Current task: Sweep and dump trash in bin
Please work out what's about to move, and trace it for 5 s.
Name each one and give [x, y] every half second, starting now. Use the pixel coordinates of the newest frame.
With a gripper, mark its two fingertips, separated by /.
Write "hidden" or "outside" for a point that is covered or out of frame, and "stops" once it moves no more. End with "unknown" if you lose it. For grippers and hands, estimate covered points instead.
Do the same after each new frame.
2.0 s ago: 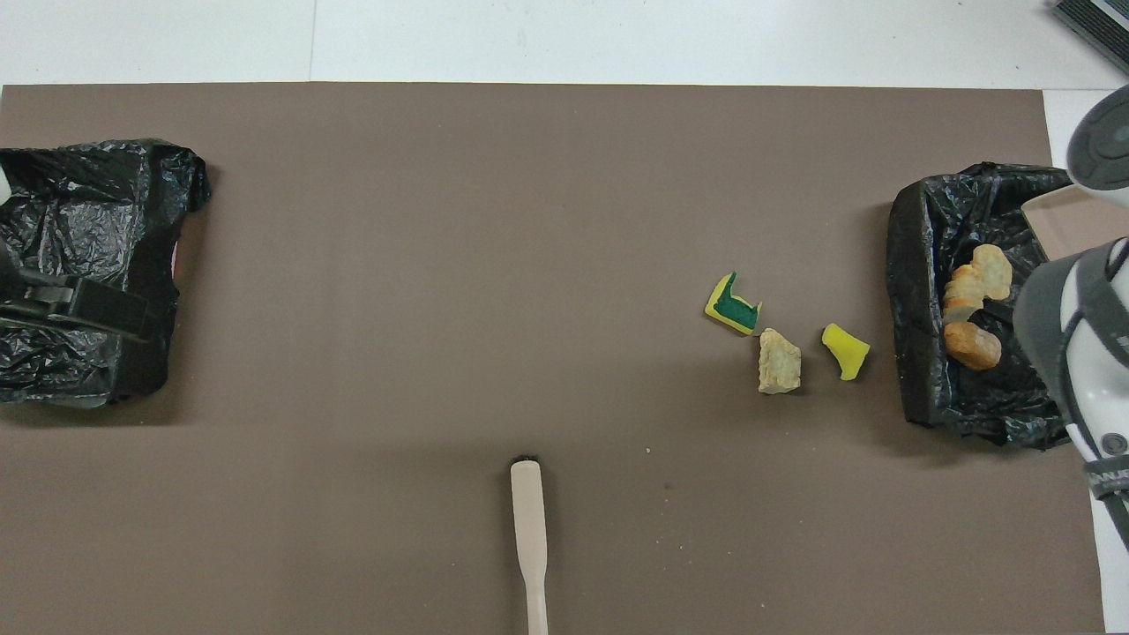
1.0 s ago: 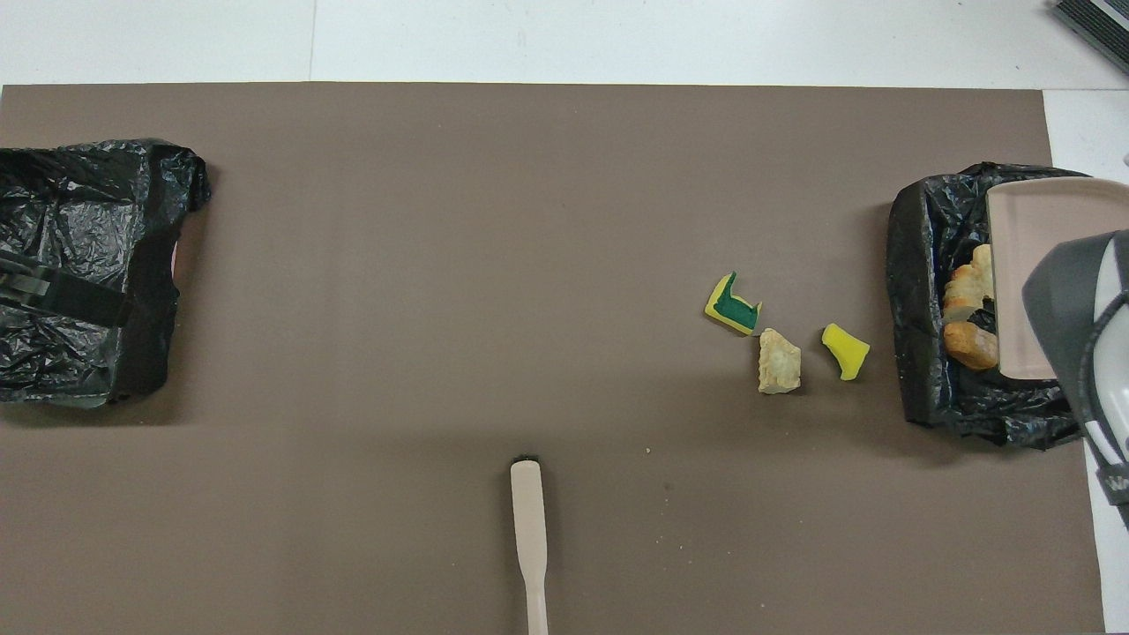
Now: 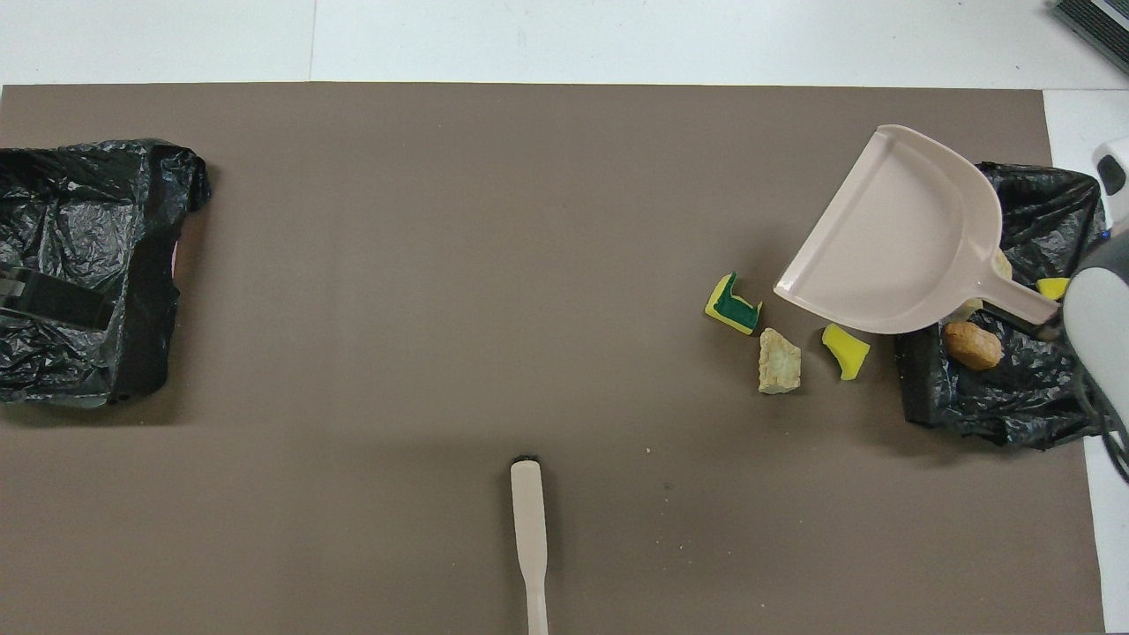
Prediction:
beige dustpan: [907, 240] [806, 224] [673, 225] [577, 243] [546, 255] stops
robot's left gripper: [97, 315]/outside [95, 314]/outside [84, 313]/outside [81, 313]/outside [80, 313]/outside [80, 313]/outside [80, 313]/outside [83, 313]/outside [163, 299]/[60, 276] [329, 291]/[237, 273] [463, 291]/[383, 281]
robot's right gripper: [1058, 310]/[1044, 332] [897, 331]/[875, 342] [697, 337]/[674, 337] [576, 350]/[554, 347] [559, 347]/[523, 343] [586, 362]/[519, 356] [567, 473]/[496, 474] [579, 580]/[509, 581] [584, 617]/[524, 618] [567, 624]/[520, 626] [550, 625]/[524, 627]

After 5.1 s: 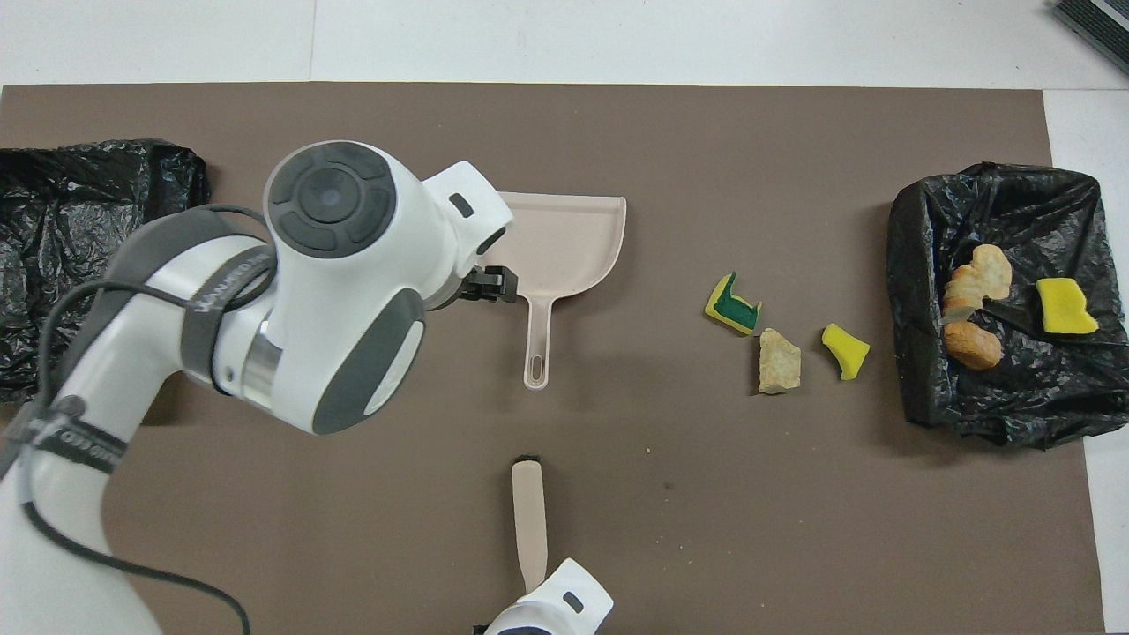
beige dustpan: [545, 258] [545, 258] [545, 258] [545, 258] [541, 256] [535, 257] [529, 276] [531, 302] [534, 341] [536, 365] [539, 377]
beige hand brush: [531, 557] [533, 557] [581, 532] [697, 476] [821, 411] [885, 385] [898, 385] [892, 390] [828, 382] [761, 381] [706, 387]
green and yellow sponge piece: [732, 305] [732, 305] [732, 305] [732, 305] [732, 305] [732, 305] [732, 305] [732, 305] [725, 314] [693, 317] [651, 317]
yellow sponge piece: [845, 351] [845, 351] [845, 351] [845, 351] [845, 351] [845, 351] [845, 351] [845, 351] [788, 345] [722, 347] [665, 355]
bread piece: [778, 362] [778, 362] [778, 362] [778, 362] [778, 362] [778, 362] [778, 362] [778, 362] [755, 366] [709, 375] [659, 384]
robot's left gripper: [492, 290]/[416, 284] [556, 329]/[489, 321] [571, 343]/[506, 337] [571, 350]/[506, 344] [549, 345]/[519, 342] [520, 342]/[499, 337] [473, 354]/[458, 338] [456, 366]/[448, 345] [440, 372]/[437, 349] [442, 391]/[440, 368] [441, 397]/[439, 374]
robot's right gripper: [550, 625]/[522, 626] [549, 619]/[527, 620] [586, 591]/[566, 589] [704, 539]/[683, 536] [834, 448]/[813, 448] [905, 424]/[884, 425] [914, 427]/[893, 428] [886, 430]/[866, 431] [823, 422]/[804, 423] [780, 413]/[762, 414] [721, 429]/[703, 430]

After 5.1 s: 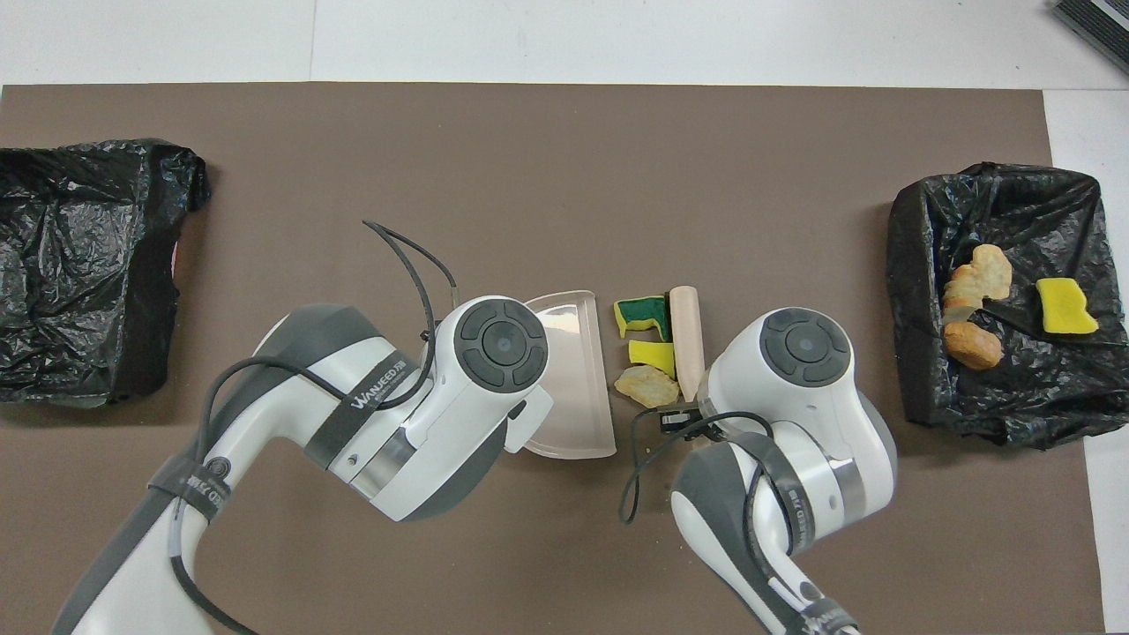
beige dustpan: [540, 379] [540, 379] [538, 380] [536, 381] [532, 381] [508, 364] [469, 330] [365, 285] [198, 251] [48, 273] [6, 289]
beige hand brush: [693, 388] [614, 401] [609, 410] [651, 418] [659, 436] [641, 451] [632, 453] [598, 475] [546, 509] [534, 516] [533, 517]
green and yellow sponge piece: [642, 317] [565, 324] [543, 339] [543, 342] [539, 341] [514, 324] [473, 292] [373, 245] [208, 209] [58, 229] [18, 245]
yellow sponge piece: [653, 356] [574, 369] [550, 381] [549, 381] [546, 380] [523, 362] [482, 329] [382, 287] [217, 256] [63, 280] [18, 295]
bread piece: [647, 386] [579, 408] [557, 422] [561, 422] [557, 422] [533, 405] [493, 374] [396, 334] [233, 307] [77, 332] [32, 346]
robot's left gripper: [441, 397]/[439, 374] [439, 399]/[438, 376] [437, 400]/[435, 377] [435, 401]/[434, 378] [429, 397]/[427, 374] [420, 388]/[419, 365] [328, 331]/[326, 308] [149, 283]/[146, 257] outside outside outside
robot's right gripper: [701, 430]/[684, 431] [620, 450]/[603, 451] [617, 464]/[599, 465] [688, 467]/[669, 470] [673, 494]/[653, 497] [657, 505]/[637, 508] [650, 505]/[630, 508] [583, 542]/[564, 544] [566, 554]/[532, 557] [605, 519]/[531, 520] [715, 433]/[632, 448]

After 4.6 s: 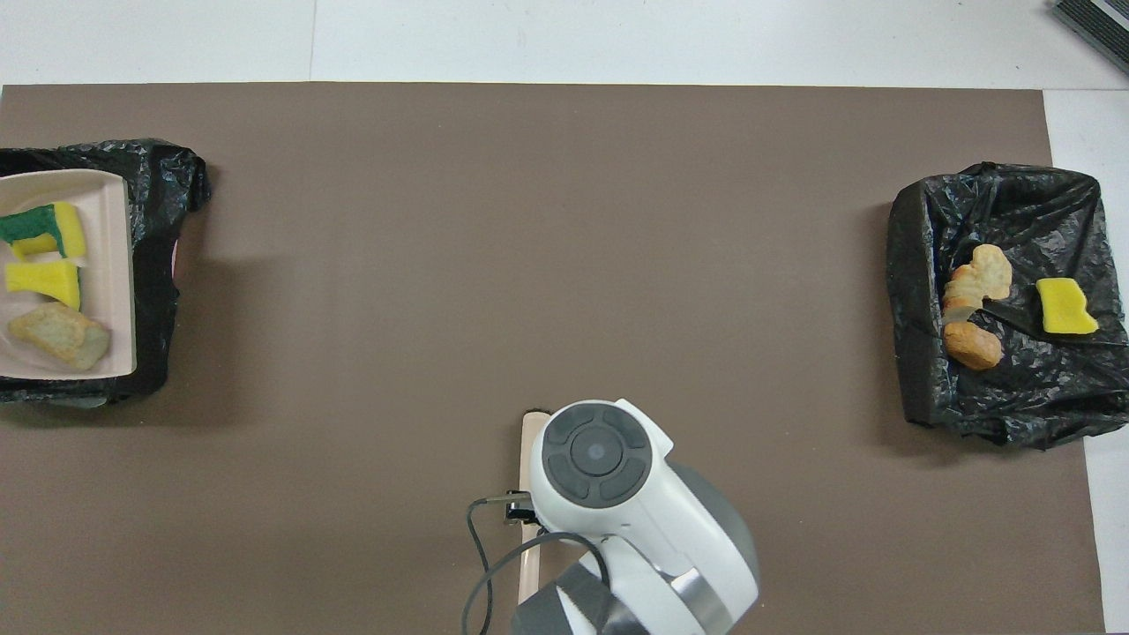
beige dustpan: [32, 275] [3, 291] [3, 273] [3, 269] [5, 261] [1, 191] [1, 184] [3, 189] [4, 198] [7, 210] [148, 213]
green and yellow sponge piece: [42, 231] [15, 247] [1, 231] [0, 232] hidden hidden hidden hidden [55, 252] stops
yellow sponge piece: [46, 282] [14, 296] [1, 279] [0, 273] [10, 264] [20, 274] [4, 282] stops
bread piece: [60, 335] [28, 348] [7, 327] [4, 322] [52, 315] [80, 317] stops
robot's right gripper: [613, 512]/[538, 514] [731, 422]/[648, 439] [913, 343]/[829, 373] [1058, 320]/[972, 347] [1106, 313]/[1010, 324] [1099, 292]/[1003, 299] [1071, 299]/[979, 298] stops

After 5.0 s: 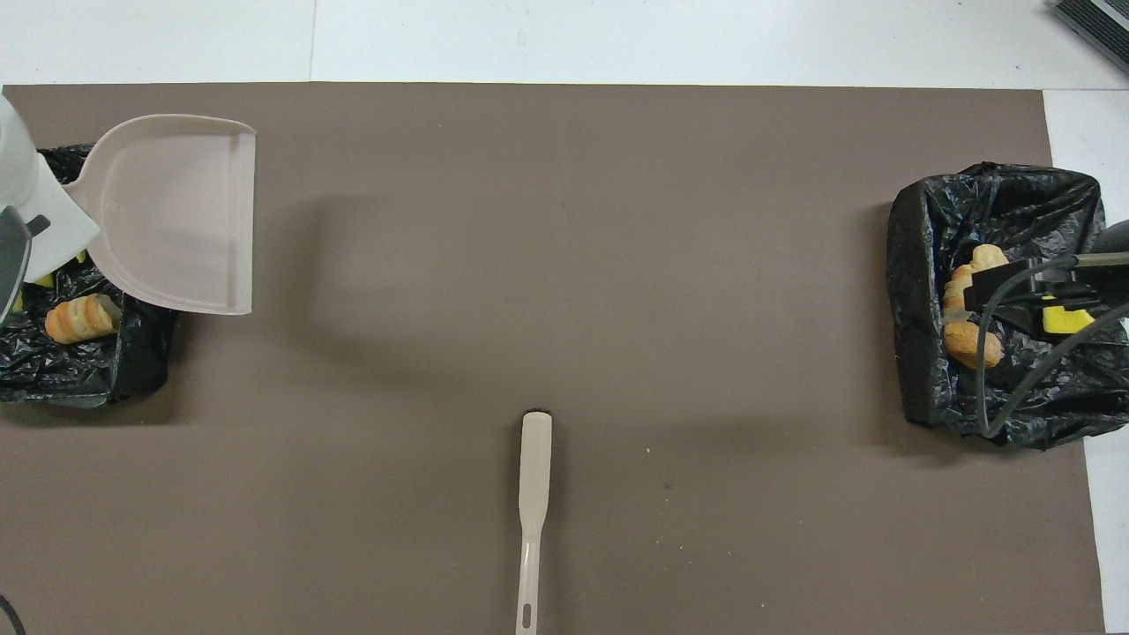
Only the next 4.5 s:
beige dustpan: [159, 213] [252, 199] [364, 199] [427, 194] [500, 213] [533, 217] stops
robot's left gripper: outside [118, 243]/[108, 217] [341, 284]/[321, 270] [456, 301]/[433, 297] [541, 311]/[519, 311] [552, 303]/[521, 303] [531, 275]/[463, 268] [397, 286]/[319, 270] [263, 314]/[171, 294] [121, 319]/[14, 294]

